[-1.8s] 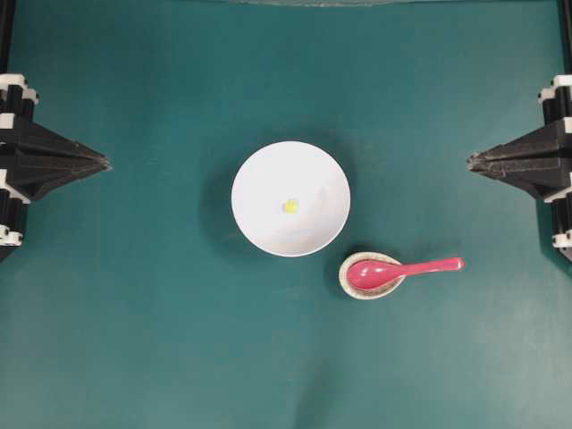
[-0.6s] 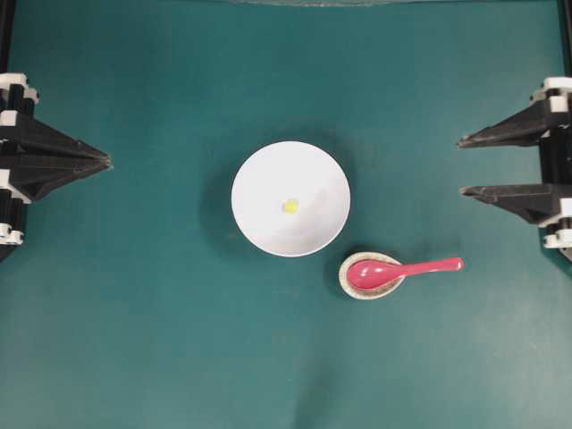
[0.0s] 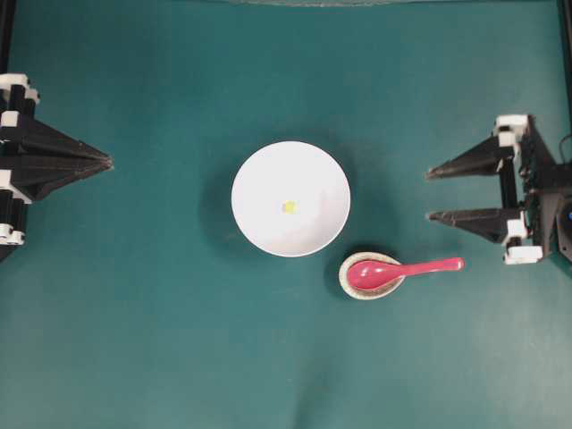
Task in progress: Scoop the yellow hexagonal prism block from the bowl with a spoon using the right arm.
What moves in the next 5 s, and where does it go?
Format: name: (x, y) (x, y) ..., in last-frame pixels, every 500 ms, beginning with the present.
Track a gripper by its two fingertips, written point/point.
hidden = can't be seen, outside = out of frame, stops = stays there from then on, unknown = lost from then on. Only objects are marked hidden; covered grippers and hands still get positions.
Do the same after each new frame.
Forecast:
red spoon: (399, 271) (399, 271) (399, 271) (399, 271) (399, 271) (399, 271) (399, 271) (399, 271) (397, 272) (389, 264) (380, 254)
robot's right gripper: (440, 228)/(435, 166) (446, 267)/(436, 209) (433, 287)/(423, 233) (423, 295)/(413, 242) (426, 297)/(415, 246) (425, 296)/(415, 248) (422, 289)/(415, 246) (420, 289)/(413, 247) (418, 284)/(413, 253) (415, 288)/(409, 256) (400, 267)/(396, 233)

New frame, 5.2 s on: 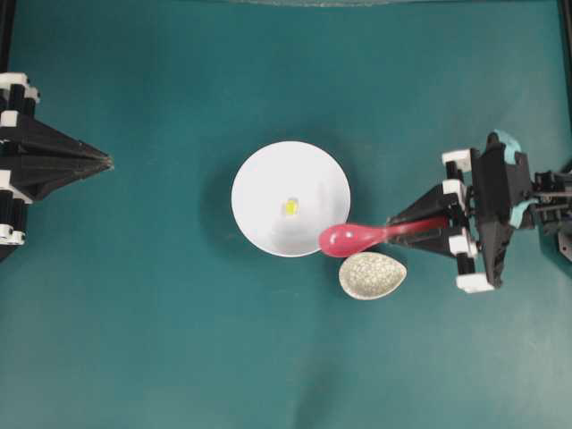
red spoon: (377, 235) (372, 210) (364, 194) (347, 199) (335, 200) (335, 199) (336, 198) (328, 198) (311, 196) (299, 192) (299, 188)
yellow hexagonal block: (290, 206) (290, 206) (290, 206) (290, 206) (290, 206) (290, 206) (290, 206) (284, 206) (268, 203) (257, 197) (257, 192)
robot's right gripper: (397, 248)/(394, 214) (392, 223)/(391, 188) (383, 204)/(386, 173) (359, 211)/(366, 181) (346, 214)/(353, 185) (342, 215)/(350, 187) (348, 212)/(357, 184) (340, 212)/(350, 185) (316, 207)/(326, 179) (303, 199)/(313, 172) (307, 195)/(317, 169)

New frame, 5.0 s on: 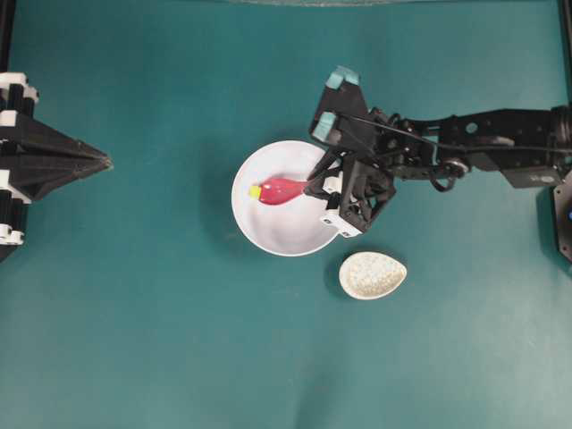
red spoon: (299, 188) (297, 186) (299, 187) (338, 191) (349, 198) (343, 196) (338, 195) (319, 195) (305, 195) (315, 175) (352, 185)
yellow hexagonal block: (255, 191) (284, 200) (305, 206) (305, 206) (305, 206) (305, 206) (303, 205) (286, 200) (278, 196) stops
robot's right gripper: (307, 196)/(316, 169) (307, 195)/(316, 168) (309, 195)/(318, 168) (354, 204)/(363, 177) (361, 212)/(374, 186) (353, 209)/(367, 183) (351, 206)/(366, 180) (333, 206)/(347, 181) (310, 197)/(320, 178) (319, 177)/(327, 155) (364, 183)/(373, 159)

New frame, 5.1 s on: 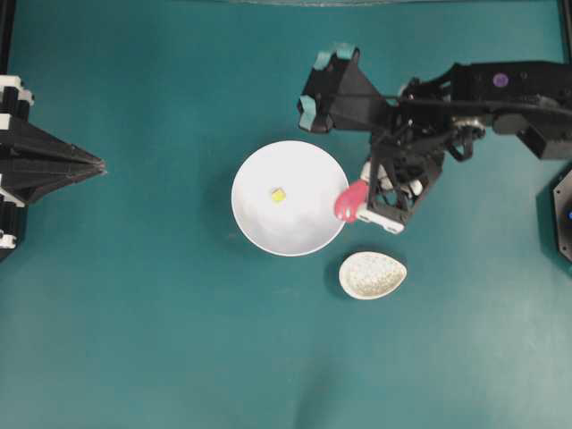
red spoon: (362, 189) (386, 223) (393, 249) (392, 256) (392, 258) (401, 259) (401, 259) (393, 259) (386, 270) (389, 272) (393, 272)
robot's right gripper: (370, 191)/(378, 167) (393, 226)/(402, 203) (400, 256)/(410, 235) (399, 262)/(409, 241) (394, 273)/(412, 231) (413, 269)/(428, 220) (419, 265)/(430, 213) (402, 266)/(416, 214) (409, 247)/(426, 194) (407, 242)/(423, 188) (363, 241)/(368, 180)

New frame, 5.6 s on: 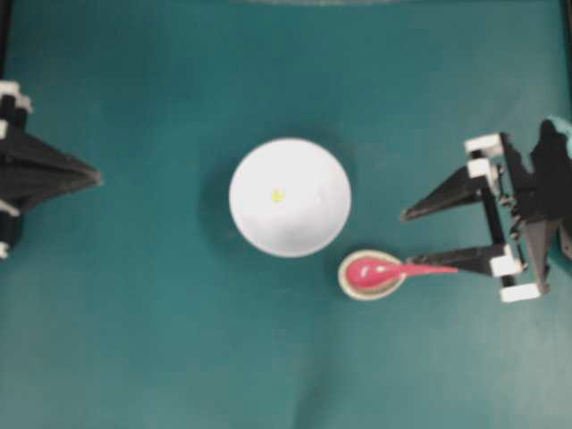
robot's left gripper: (94, 170)/(92, 186) (93, 174)/(91, 189) (93, 174)/(91, 189) (97, 176)/(95, 191) (101, 177)/(98, 192) stops
robot's right gripper: (424, 274)/(408, 207) (458, 283)/(436, 227) (454, 265)/(439, 214) (434, 268)/(421, 219) (427, 284)/(415, 235) (421, 290)/(412, 243) (419, 290)/(410, 244) (420, 289)/(412, 249) (420, 289)/(412, 250) (421, 284)/(414, 253) (418, 279)/(412, 247)

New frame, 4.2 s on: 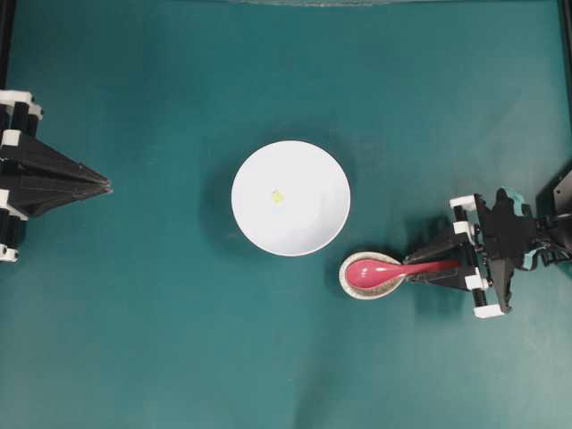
red spoon: (399, 272) (397, 270) (394, 262) (387, 231) (375, 207) (354, 203) (333, 200) (320, 199) (322, 199) (321, 198) (315, 192)
robot's right gripper: (420, 287)/(412, 251) (420, 284)/(414, 253) (418, 275)/(412, 242) (406, 242)/(404, 209) (391, 216)/(392, 182) (373, 199)/(378, 168) (343, 208)/(352, 179) (329, 212)/(338, 184) (332, 211)/(341, 184) (328, 205)/(337, 178) (323, 198)/(332, 172)

